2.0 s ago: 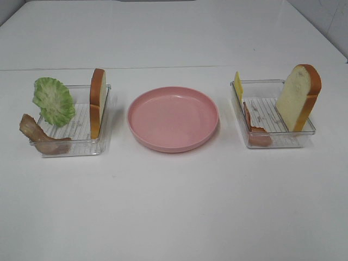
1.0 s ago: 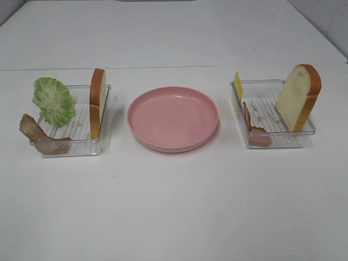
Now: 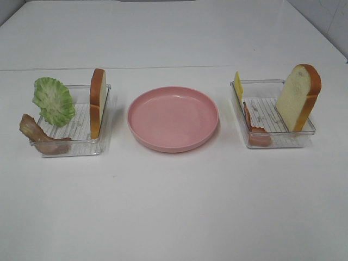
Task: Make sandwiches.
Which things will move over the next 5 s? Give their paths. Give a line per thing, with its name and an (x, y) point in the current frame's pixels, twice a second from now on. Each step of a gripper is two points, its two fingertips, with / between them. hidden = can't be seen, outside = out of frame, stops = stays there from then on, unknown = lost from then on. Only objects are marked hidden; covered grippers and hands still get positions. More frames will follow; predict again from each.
slice of bread: (98, 103) (98, 103) (98, 103) (98, 103) (98, 103) (98, 103) (98, 103) (98, 103) (96, 102) (96, 90) (119, 74)
left gripper: outside outside outside (20, 59)/(66, 57) (33, 66)/(77, 64) (57, 77)/(98, 79) (79, 88)/(116, 92) (87, 92)/(110, 95) (90, 88)/(102, 91) (86, 71)/(100, 75) (103, 53)/(118, 58)

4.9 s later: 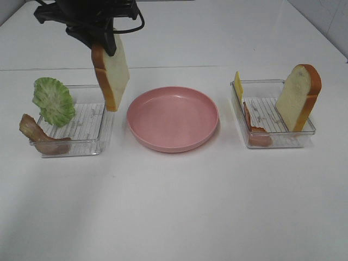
slice of bread: (111, 71) (141, 81) (170, 92) (178, 100) (180, 104) (176, 107) (170, 112) (170, 113) (169, 115) stops
left gripper: (96, 49)/(111, 55) (123, 64)/(137, 65) (149, 79)/(162, 75) (156, 90)/(170, 85) (157, 95)/(172, 89) (151, 101)/(173, 92) (140, 109)/(173, 100) (139, 102)/(172, 101) (129, 86)/(163, 91) (119, 61)/(154, 67) (52, 52)/(91, 55)

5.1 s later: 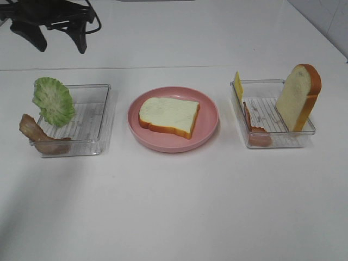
green lettuce leaf: (54, 102) (54, 102) (54, 102) (54, 102) (54, 102) (74, 84) (94, 66) (127, 58) (185, 70) (187, 97) (177, 109)
left gripper: (43, 51)/(83, 53) (3, 66)/(44, 65) (15, 94)/(51, 92) (27, 97)/(52, 96) (40, 94)/(50, 96) (62, 77)/(71, 78) (84, 60)/(91, 60) (118, 52)/(125, 51) (179, 65)/(185, 64) (181, 91)/(187, 90) (165, 103)/(171, 103)

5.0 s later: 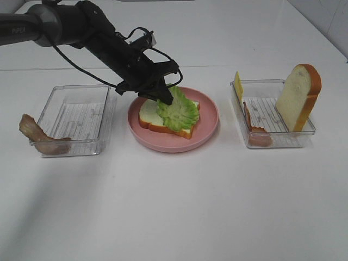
green lettuce leaf: (177, 109) (172, 108) (168, 109) stops
left gripper: (165, 103)/(171, 103) (158, 102)/(167, 102) (142, 99)/(167, 98) (117, 74)/(148, 74) (77, 50)/(113, 52) (25, 63)/(65, 64) (3, 111)/(45, 112) (11, 125)/(51, 126) (19, 125)/(50, 126) (25, 124)/(45, 126) (31, 123)/(40, 126)

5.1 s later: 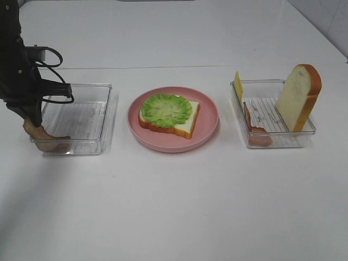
brown bacon strip: (44, 136) (44, 136) (44, 136) (44, 137) (46, 138) (47, 139) (53, 124) (77, 92) (116, 68) (163, 75) (187, 95)
left gripper: (32, 122)/(38, 126) (33, 121)/(39, 125) (32, 122)/(38, 126) (32, 123)/(45, 126) (35, 125)/(48, 128) (38, 127)/(45, 128) (45, 111)/(51, 113) (69, 79)/(75, 80) (109, 54)/(115, 54) (157, 62)/(163, 61) (178, 85)/(184, 83)

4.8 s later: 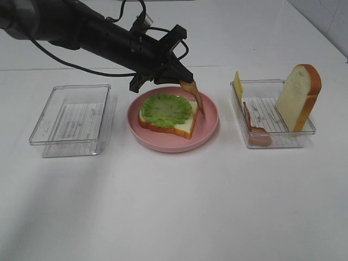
brown bacon strip: (194, 94) (177, 97) (171, 105) (168, 109) stops
left gripper: (187, 83)/(193, 81) (165, 88)/(171, 86) (151, 95)/(163, 91) (131, 76)/(155, 72) outside outside outside outside outside outside outside

